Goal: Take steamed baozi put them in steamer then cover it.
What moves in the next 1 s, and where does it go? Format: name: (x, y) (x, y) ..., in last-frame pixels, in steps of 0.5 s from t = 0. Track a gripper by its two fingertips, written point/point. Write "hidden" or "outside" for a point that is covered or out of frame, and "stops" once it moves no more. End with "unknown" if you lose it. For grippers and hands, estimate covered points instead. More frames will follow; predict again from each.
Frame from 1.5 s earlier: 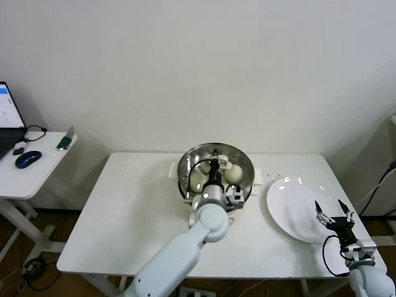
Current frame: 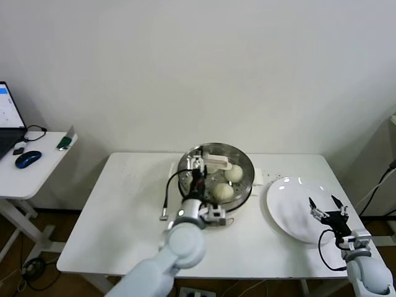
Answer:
robot's left gripper: (202, 146)/(206, 165) (148, 153)/(165, 169) (121, 182)/(146, 189)
robot's right gripper: (333, 197)/(310, 198) (327, 196)/(304, 198) (321, 196)/(298, 199)

